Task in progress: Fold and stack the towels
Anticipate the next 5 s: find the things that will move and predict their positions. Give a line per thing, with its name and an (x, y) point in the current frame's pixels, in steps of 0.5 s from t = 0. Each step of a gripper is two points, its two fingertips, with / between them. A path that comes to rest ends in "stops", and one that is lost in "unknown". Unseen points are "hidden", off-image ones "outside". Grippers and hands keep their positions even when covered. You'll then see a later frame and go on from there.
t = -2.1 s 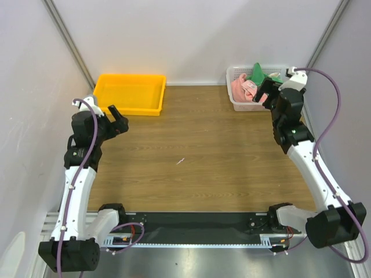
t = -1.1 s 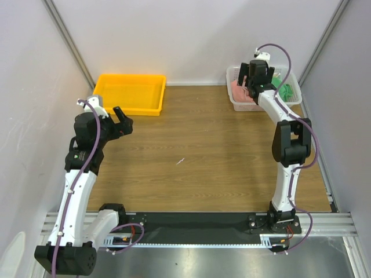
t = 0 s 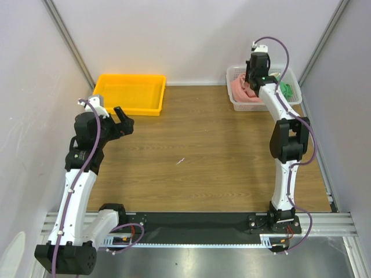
pink towel: (246, 89) (242, 77) (230, 71) (185, 116) (185, 143) (187, 154) (188, 151) (188, 150) (190, 148) (193, 151) (193, 158)
robot's left gripper: (113, 125)/(133, 120) (115, 126)/(134, 121) (120, 124)/(139, 121) (119, 124)/(138, 121) (118, 126)/(137, 123) (162, 129)/(177, 134) (184, 136)/(197, 137) (190, 129)/(199, 128) (194, 129)/(194, 129) (176, 144)/(176, 144) (175, 162)/(175, 162)
robot's right gripper: (252, 75)/(252, 75) (253, 32)/(253, 32) (223, 32)/(223, 32) (174, 68)/(174, 68) (194, 132)/(194, 132) (200, 128)/(200, 128) (204, 123)/(204, 123) (204, 122)/(204, 122) (208, 119)/(208, 119) (218, 133)/(221, 134) (220, 147)/(231, 150)

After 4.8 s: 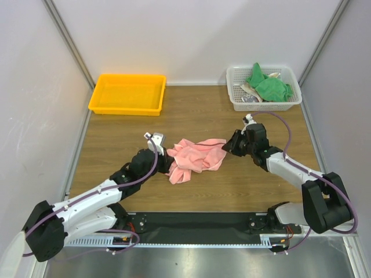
pink towel: (193, 158) (194, 158) (193, 158) (194, 157) (198, 155) (203, 161) (202, 162) (204, 129) (199, 83) (194, 76) (191, 116)
robot's left gripper: (174, 158)/(174, 158) (175, 163)/(175, 163) (173, 165)/(173, 165) (161, 165)/(176, 166) (167, 162)/(182, 159) (177, 164)/(189, 161) (185, 157)/(185, 157) (178, 101)/(178, 101) (144, 32)/(144, 32) (111, 28)/(111, 28) (124, 60)/(124, 60)
robot's right gripper: (223, 147)/(224, 148) (221, 150)/(232, 153) (217, 142)/(224, 144) (221, 142)/(221, 142) (229, 137)/(229, 137) (240, 158)/(240, 158) (241, 159)/(241, 159) (250, 111)/(250, 111) (262, 26)/(262, 26) (281, 25)/(281, 25) (264, 47)/(264, 47)

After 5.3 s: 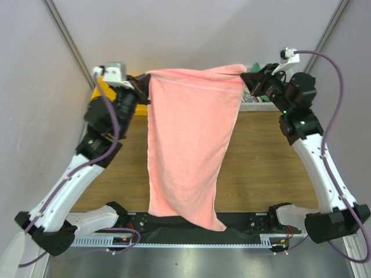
pink towel: (190, 139) (190, 137) (192, 129) (191, 136) (190, 144) (190, 151) (190, 156) stops
robot's left gripper: (148, 73)/(148, 73) (161, 78)/(161, 78) (167, 71)/(167, 71) (163, 77)/(163, 77) (162, 101)/(162, 101) (161, 112)/(161, 112) (158, 120)/(167, 128) (143, 97)/(162, 101) (152, 129)/(168, 124) (156, 133)/(170, 128) (164, 133)/(171, 131)
robot's right gripper: (244, 73)/(244, 73) (229, 76)/(229, 76) (229, 65)/(229, 65) (227, 75)/(227, 75) (228, 90)/(228, 90) (222, 114)/(222, 114) (223, 126)/(223, 126) (219, 125)/(233, 125) (225, 132)/(236, 137) (225, 134)/(232, 138) (225, 134)/(228, 136)

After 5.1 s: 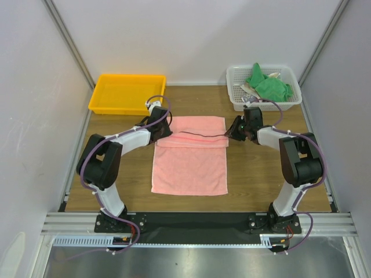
robot's left gripper: (167, 132)/(169, 131) (167, 129)/(167, 129) (167, 128)/(183, 129) (179, 135)/(180, 136) (173, 139)/(174, 139) (160, 147)/(178, 150) (152, 143)/(168, 141) (157, 141)/(168, 139) (157, 142)/(169, 140) (161, 141)/(164, 141) (159, 141)/(159, 141)
robot's right gripper: (225, 134)/(227, 135) (224, 132)/(224, 132) (223, 138)/(223, 138) (223, 138)/(223, 138) (223, 140)/(223, 140) (219, 152)/(231, 154) (220, 142)/(228, 145) (220, 144)/(225, 146) (221, 144)/(225, 146) (221, 145)/(223, 146) (221, 145)/(221, 146)

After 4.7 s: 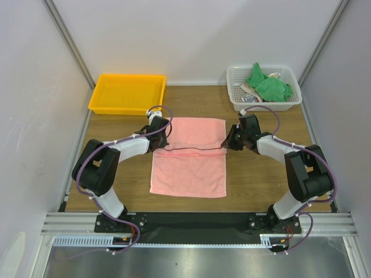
pink towel: (189, 158) (189, 162) (189, 167) (189, 170) (189, 170) (189, 172) (189, 172) (189, 176) stops
robot's left gripper: (162, 142)/(162, 142) (158, 143)/(158, 143) (157, 150)/(157, 150) (155, 141)/(155, 141) (155, 139)/(155, 139) (152, 138)/(152, 138) (153, 153)/(153, 153) (151, 162)/(151, 162) (144, 169)/(158, 168) (151, 151)/(163, 150) (168, 147)/(170, 147)
robot's right gripper: (222, 145)/(223, 145) (222, 147)/(222, 147) (225, 152)/(225, 152) (226, 147)/(226, 147) (225, 148)/(225, 148) (227, 143)/(228, 144) (228, 160)/(228, 160) (227, 169)/(227, 169) (224, 177)/(231, 178) (221, 163)/(232, 167) (218, 151)/(221, 152)

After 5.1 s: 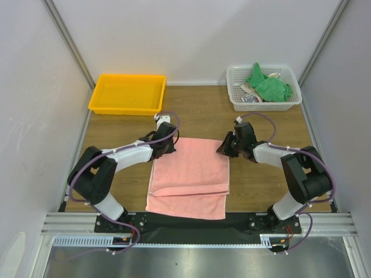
pink towel: (189, 178) (190, 167) (194, 152) stops
robot's left gripper: (169, 147)/(170, 147) (174, 138)/(174, 138) (175, 125)/(175, 125) (165, 116)/(175, 114) (150, 157)/(162, 152) (151, 164)/(159, 156) (155, 172)/(161, 163) (160, 168)/(162, 166) stops
robot's right gripper: (217, 151)/(219, 151) (216, 140)/(217, 141) (217, 120)/(218, 120) (210, 115)/(215, 116) (227, 141)/(239, 146) (231, 147)/(241, 156) (231, 148)/(240, 156) (230, 146)/(238, 154) (228, 149)/(235, 157) (229, 152)/(237, 167) (226, 155)/(232, 168)

